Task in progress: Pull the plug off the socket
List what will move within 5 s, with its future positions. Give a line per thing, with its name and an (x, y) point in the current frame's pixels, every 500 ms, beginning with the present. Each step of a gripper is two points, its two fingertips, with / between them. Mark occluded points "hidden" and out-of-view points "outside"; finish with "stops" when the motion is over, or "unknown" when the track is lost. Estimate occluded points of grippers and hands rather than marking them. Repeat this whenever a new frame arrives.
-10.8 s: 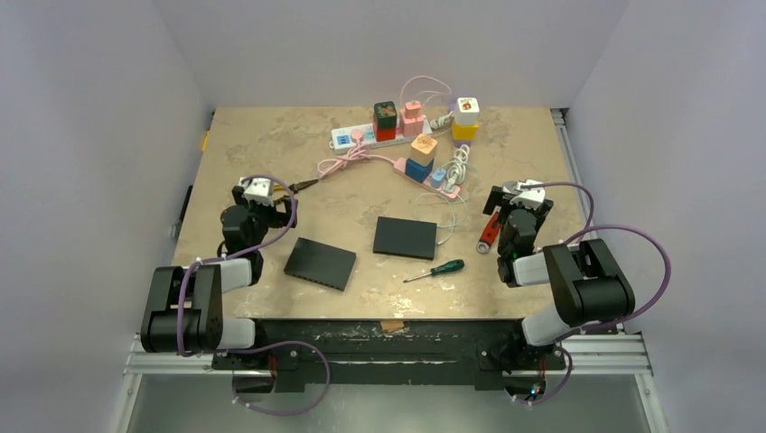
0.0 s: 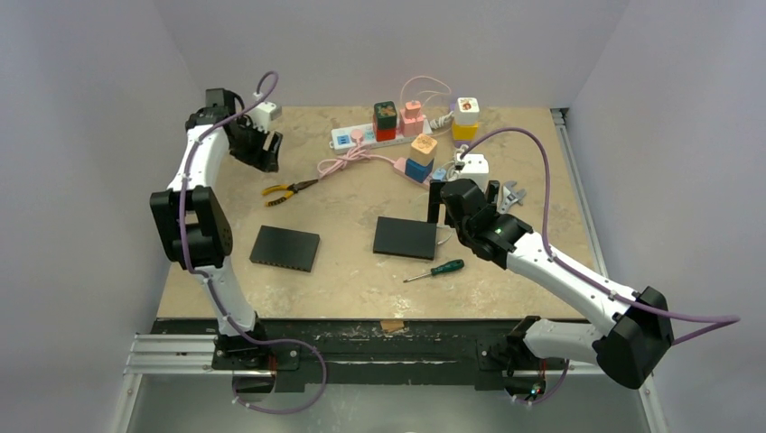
robot's left gripper: (258, 160)/(278, 169) (259, 174)/(273, 187) (269, 183)/(276, 193) (274, 185)/(278, 191) (268, 184)/(268, 184) (272, 172)/(279, 191) (277, 190)/(284, 212) (277, 200)/(278, 203) (275, 199)/(275, 199) (263, 182)/(263, 182) (262, 160)/(268, 178)

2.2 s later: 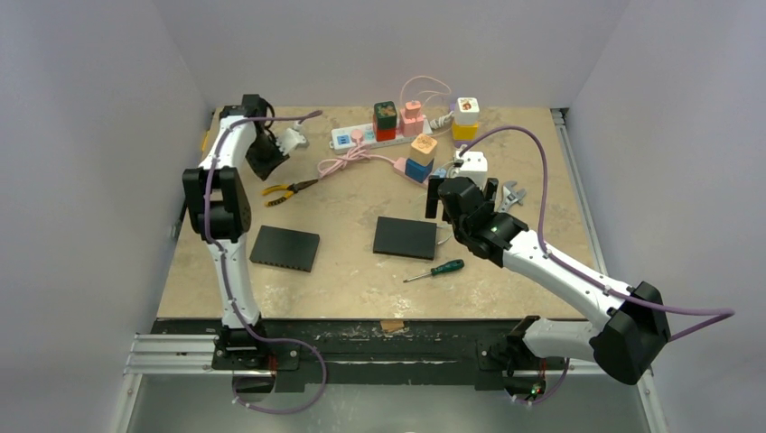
robot's left gripper: (265, 176)/(267, 179) (280, 188)/(287, 213) (276, 193)/(281, 209) (277, 200)/(277, 201) (267, 186)/(267, 187) (263, 178)/(266, 184) (267, 163)/(271, 181) (276, 180)/(277, 192) (271, 185)/(271, 186) (277, 190)/(277, 192) (278, 165)/(286, 184)

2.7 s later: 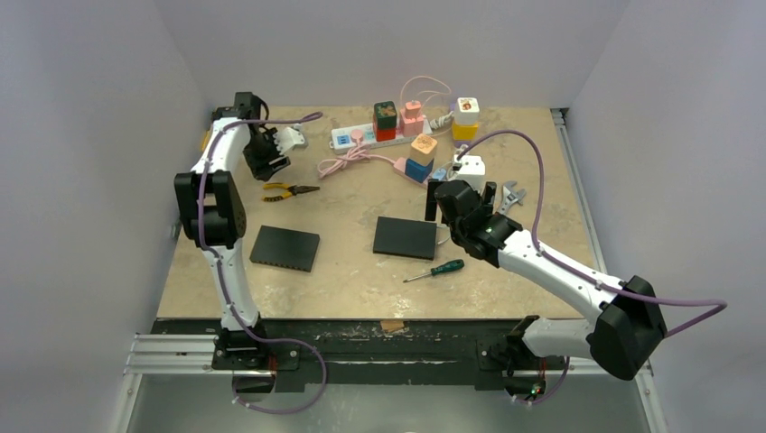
yellow-handled pliers: (290, 190) (288, 188) (287, 186) (285, 183) (284, 181) (282, 179) (281, 177) (279, 175) (278, 172) stops
black network switch box: (285, 248) (282, 246) (279, 244) (277, 242) (274, 240) (271, 238) (269, 236) (266, 234) (263, 232) (260, 230) (258, 228)
robot's left gripper: (262, 163)/(268, 180) (276, 174)/(278, 188) (273, 183)/(273, 184) (272, 184)/(272, 185) (273, 166)/(276, 180) (281, 141)/(298, 161) (311, 141)/(322, 161) (340, 142)/(351, 164) (275, 164)/(288, 183) (269, 179)/(282, 200) (279, 185)/(286, 199)
robot's right gripper: (436, 202)/(474, 204) (436, 201)/(474, 203) (436, 200)/(474, 202) (436, 199)/(474, 201) (432, 199)/(470, 201) (423, 191)/(461, 193) stops

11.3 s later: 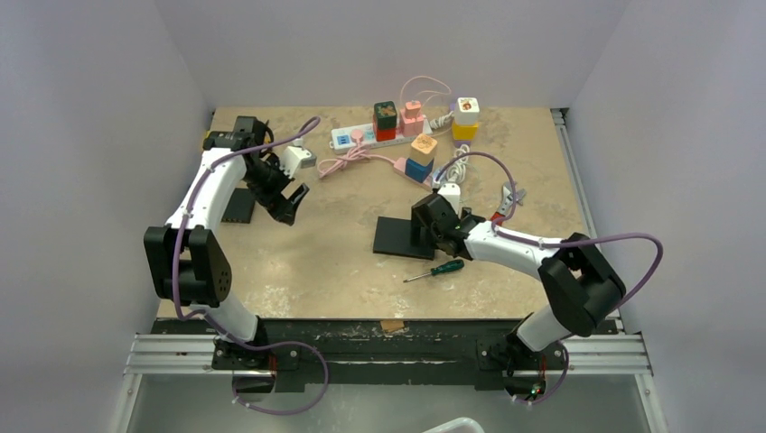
flat black box: (405, 237) (395, 237) (386, 237) (377, 237) (367, 237) (358, 237) (349, 237) (316, 237) (281, 238) (262, 239) (262, 239)
robot's left gripper: (274, 201)/(294, 223) (274, 201)/(294, 223) (272, 203)/(293, 225) (284, 203)/(302, 228) (338, 204)/(347, 235) (372, 206)/(379, 235) (371, 210)/(384, 237) (363, 222)/(370, 237) (300, 222)/(310, 235) (270, 223)/(282, 236) (257, 213)/(279, 233)
robot's right gripper: (419, 237)/(453, 238) (395, 231)/(426, 230) (364, 233)/(393, 230) (352, 220)/(385, 213) (427, 192)/(463, 197) (457, 196)/(492, 207) (467, 201)/(501, 213) (467, 200)/(501, 213) (481, 214)/(510, 228) (494, 200)/(518, 214) (506, 197)/(515, 202)

